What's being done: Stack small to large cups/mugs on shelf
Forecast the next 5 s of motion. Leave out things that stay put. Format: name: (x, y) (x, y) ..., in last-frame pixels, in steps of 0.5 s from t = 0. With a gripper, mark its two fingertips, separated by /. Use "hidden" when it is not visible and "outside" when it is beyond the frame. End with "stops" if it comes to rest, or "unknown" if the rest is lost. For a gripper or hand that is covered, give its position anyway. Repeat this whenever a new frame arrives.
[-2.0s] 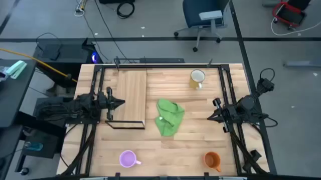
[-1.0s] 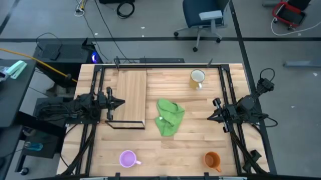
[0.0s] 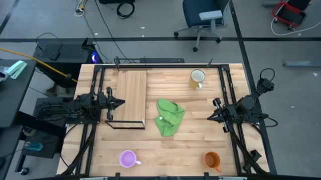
robot's left gripper: (125, 101)/(125, 102) (125, 101)/(125, 102) (125, 101)/(125, 102) (125, 101)/(125, 101) (125, 100)/(125, 101) (115, 91)/(115, 91) (103, 88)/(103, 89) (110, 109)/(109, 110) (116, 114)/(116, 114) (118, 141)/(118, 141) (120, 148)/(120, 148)

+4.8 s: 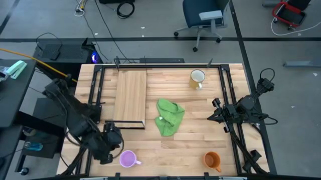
purple mug: (129, 159) (129, 159) (129, 159) (129, 159) (129, 159) (130, 159) (130, 160) (129, 161) (128, 162) (135, 130) (136, 105)
robot's left gripper: (119, 147)/(119, 147) (121, 151)/(121, 151) (126, 151)/(126, 154) (126, 151)/(126, 155) (127, 151)/(127, 155) (130, 150)/(130, 154) (130, 151)/(130, 153) (127, 155)/(127, 155) (124, 150)/(124, 150) (131, 121)/(131, 121) (134, 82)/(134, 82)

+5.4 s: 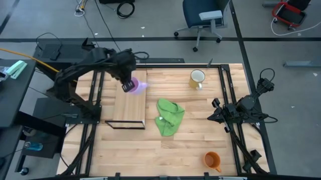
purple mug: (136, 86) (126, 101) (124, 109) (127, 113) stops
robot's left gripper: (129, 80)/(129, 80) (119, 96)/(119, 96) (124, 103)/(124, 103) (125, 108)/(125, 108) (124, 108)/(125, 108) (124, 107)/(125, 109) (124, 105)/(125, 107) (124, 94)/(126, 96) (109, 85)/(111, 87) (106, 87)/(108, 89) (102, 85)/(104, 87)
robot's right gripper: (207, 119)/(207, 119) (207, 119)/(207, 119) (207, 119)/(207, 119) (207, 119)/(207, 119) (207, 119)/(207, 119) (207, 119)/(207, 119) (207, 119)/(207, 119) (207, 119)/(206, 118) (207, 118)/(207, 117) (206, 107)/(206, 107) (207, 100)/(207, 100)

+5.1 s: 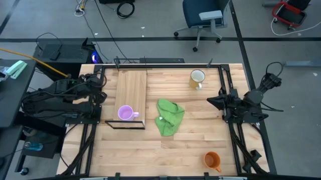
green cloth: (170, 117) (170, 117) (170, 117) (170, 118) (171, 118) (175, 119) (183, 120) (194, 119) (203, 118) stops
robot's left gripper: (102, 85)/(103, 86) (101, 84)/(103, 86) (101, 84)/(103, 86) (101, 84)/(103, 86) (101, 84)/(103, 86) (101, 84)/(103, 86) (101, 84)/(103, 86) (101, 84)/(103, 86) (101, 85)/(103, 86) (101, 84)/(102, 85) (96, 87)/(97, 88)
robot's right gripper: (206, 100)/(206, 99) (187, 97)/(187, 97) (170, 99)/(170, 99) (163, 110)/(163, 110) (165, 114)/(165, 114) (174, 113)/(174, 113) (183, 116)/(183, 116) (201, 114)/(201, 114) (206, 116)/(206, 116) (201, 115)/(202, 114) (188, 102)/(189, 101)

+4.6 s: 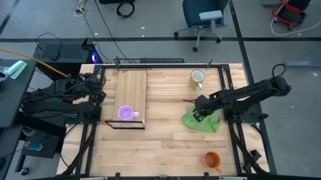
purple mug: (127, 114) (127, 114) (127, 114) (127, 114) (127, 114) (127, 114) (128, 114) (131, 115) (137, 116) (142, 118) (145, 118)
wooden shelf with black frame: (130, 97) (130, 97) (130, 97) (130, 97) (130, 97) (130, 97) (131, 97) (134, 98) (140, 100) (144, 101) (147, 101)
robot's left gripper: (101, 83)/(102, 84) (96, 89)/(97, 90) (103, 91)/(103, 92) (111, 86)/(112, 86) (112, 87)/(113, 87) (114, 89)/(114, 89) (118, 90)/(118, 90) (121, 90)/(121, 90) (127, 92)/(127, 92) (130, 93)/(131, 93) (134, 94)/(134, 94)
robot's right gripper: (199, 114)/(200, 113) (186, 101)/(187, 100) (179, 96)/(179, 95) (172, 95)/(173, 95) (170, 98)/(170, 97) (170, 99)/(170, 99) (170, 100)/(170, 100) (162, 106)/(162, 106) (160, 106)/(160, 106) (161, 105)/(161, 105) (163, 103)/(163, 103)

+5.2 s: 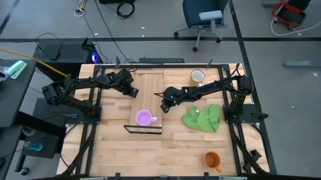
purple mug: (145, 118) (145, 118) (145, 118) (146, 118) (147, 118) (150, 118) (153, 117) (155, 117) (158, 117) (162, 116) (165, 116)
wooden shelf with black frame: (147, 102) (147, 102) (147, 102) (148, 102) (149, 101) (151, 101) (154, 100) (155, 100) (158, 100) (161, 99) (163, 99)
robot's left gripper: (136, 94)/(136, 94) (133, 91)/(133, 91) (126, 101)/(126, 101) (132, 102)/(132, 102) (134, 102)/(134, 102) (137, 104)/(138, 104) (139, 103)/(140, 103) (140, 102)/(140, 102) (142, 100)/(142, 101) (147, 100)/(147, 100) (148, 97)/(148, 97)
robot's right gripper: (163, 103)/(163, 103) (163, 103)/(163, 103) (164, 105)/(164, 105) (164, 105)/(164, 105) (164, 105)/(164, 105) (167, 104)/(167, 104) (169, 104)/(169, 104) (172, 98)/(172, 98) (174, 98)/(174, 98) (180, 96)/(180, 96) (181, 95)/(181, 95)

